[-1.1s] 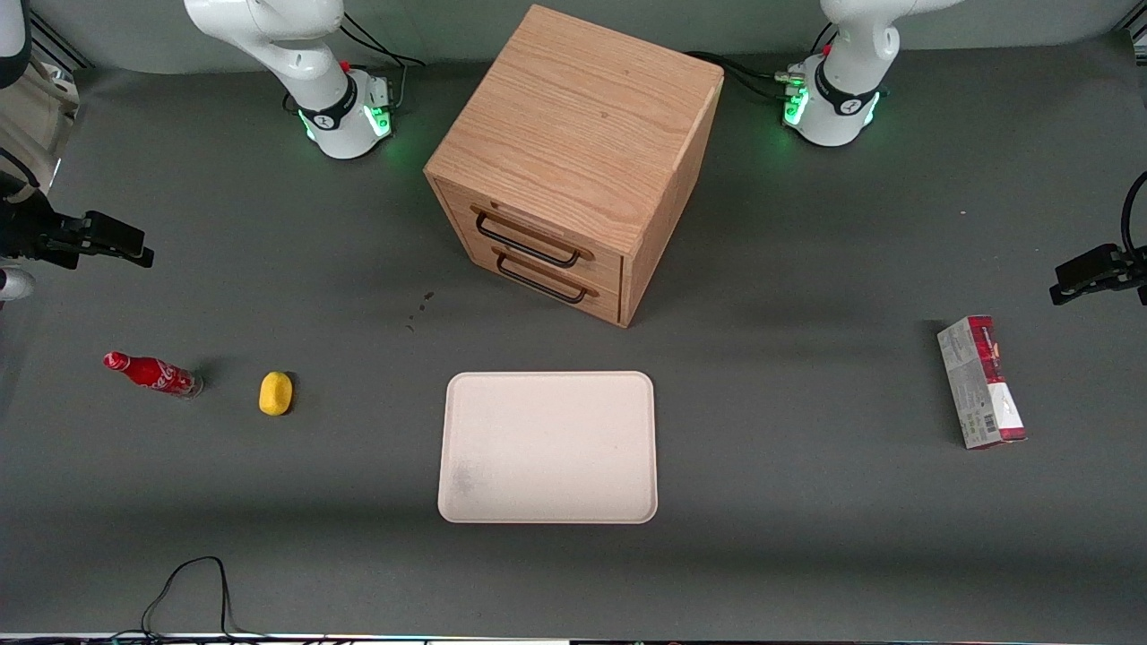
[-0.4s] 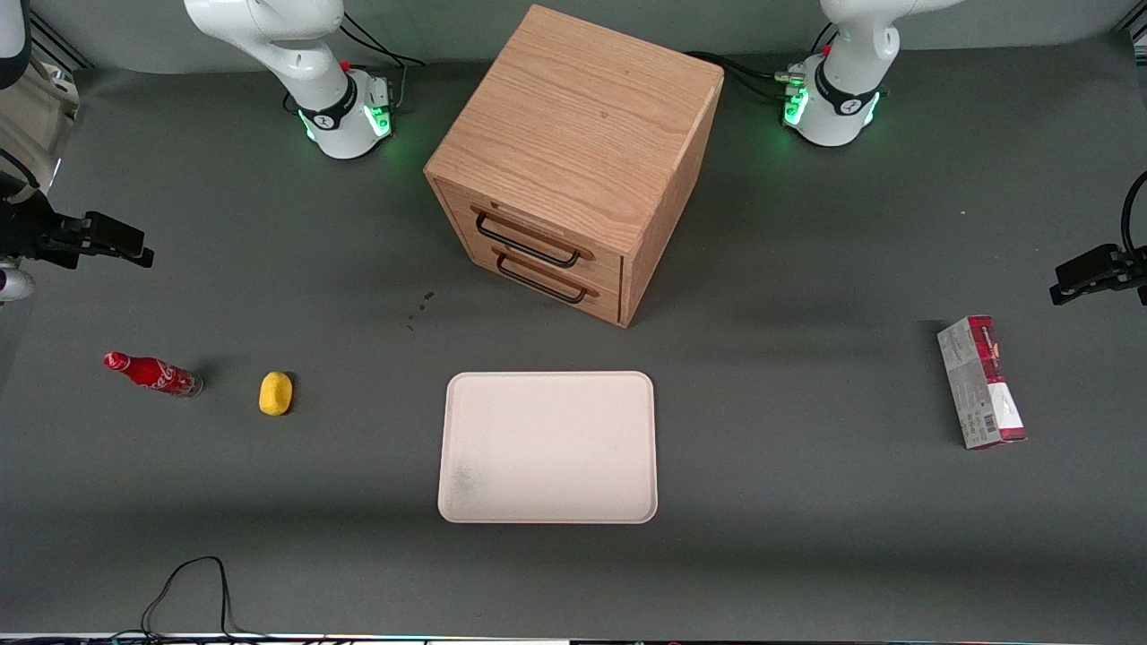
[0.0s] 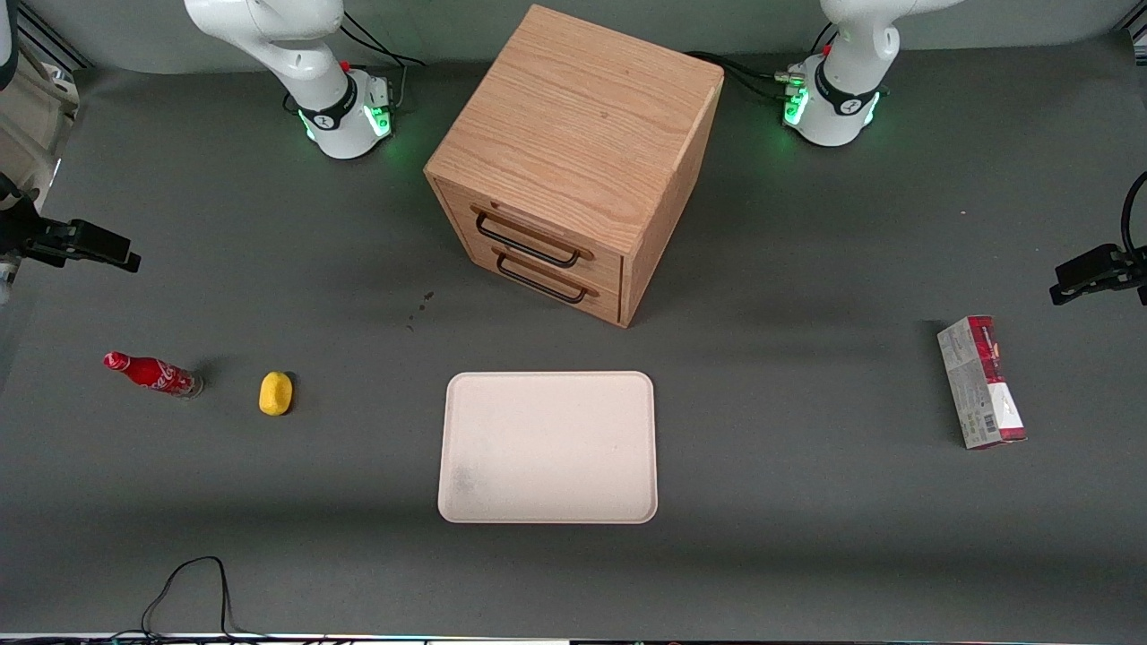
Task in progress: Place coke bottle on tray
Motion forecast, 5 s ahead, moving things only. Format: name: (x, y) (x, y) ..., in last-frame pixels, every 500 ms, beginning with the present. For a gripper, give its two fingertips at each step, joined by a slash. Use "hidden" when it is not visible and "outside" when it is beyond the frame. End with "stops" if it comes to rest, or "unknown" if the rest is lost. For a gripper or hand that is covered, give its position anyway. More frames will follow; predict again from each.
red coke bottle: (156, 374) (156, 374) (156, 374) (156, 374) (156, 374) (156, 374) (156, 374) (156, 374) (120, 358) (70, 334) (20, 311)
gripper: (68, 261)/(135, 266) outside/(32, 288) outside/(19, 295) (26, 331)/(83, 327) (81, 363)/(132, 359) (97, 370)/(145, 365) (103, 372)/(144, 366) (116, 370)/(132, 367) (100, 373)/(117, 369) outside outside

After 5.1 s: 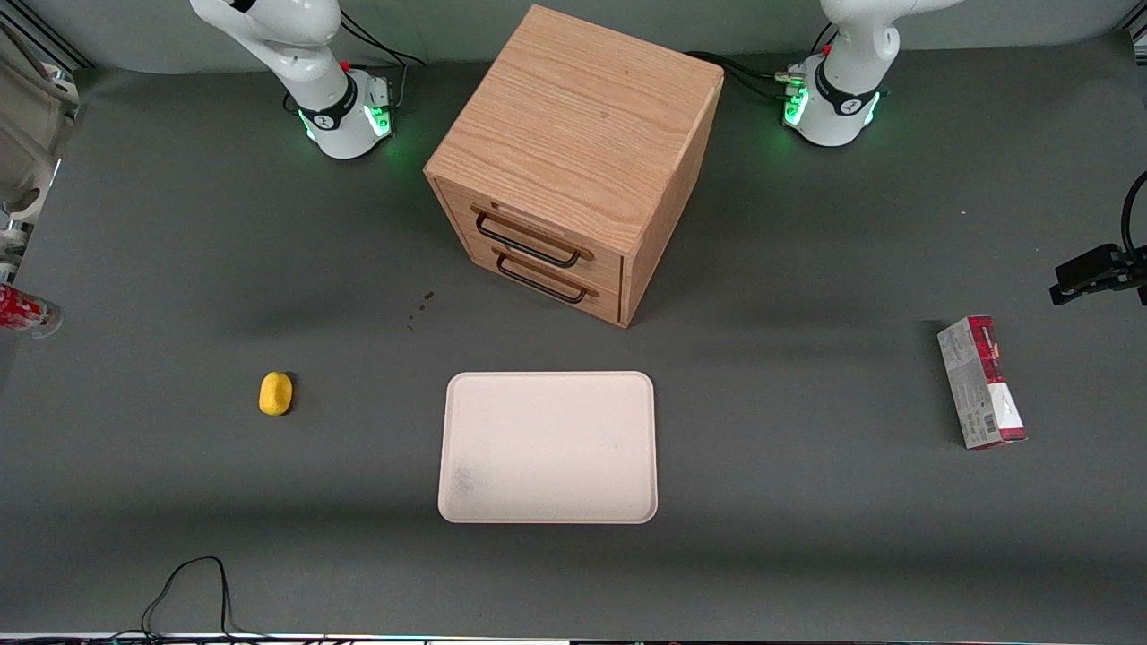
red coke bottle: (14, 308) (174, 323) (334, 337) (404, 387) (437, 437) (455, 464) stops
gripper: outside (85, 320)/(111, 312) (304, 326)/(328, 321) (373, 365)/(396, 361) (411, 438)/(431, 435) (430, 457)/(449, 454) (434, 458)/(454, 454) (398, 441)/(456, 433) (319, 345)/(389, 339) (199, 284)/(272, 287) (117, 279)/(187, 278)

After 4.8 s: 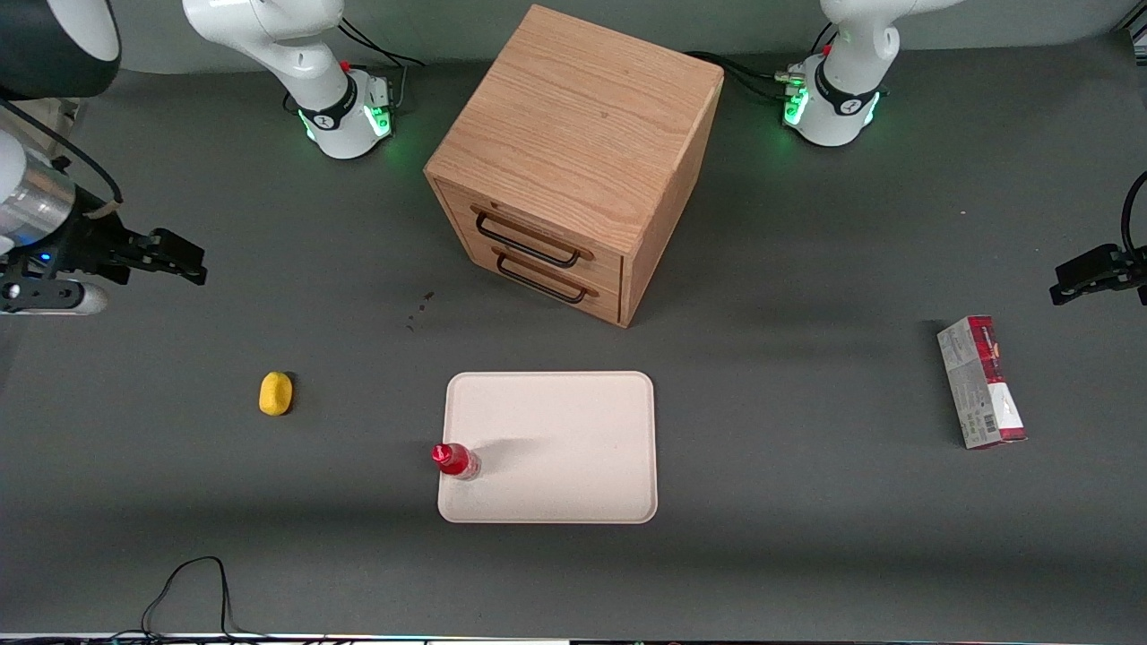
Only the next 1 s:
gripper: (133, 278)/(204, 279) (81, 274)/(151, 275) (77, 269)/(148, 270)

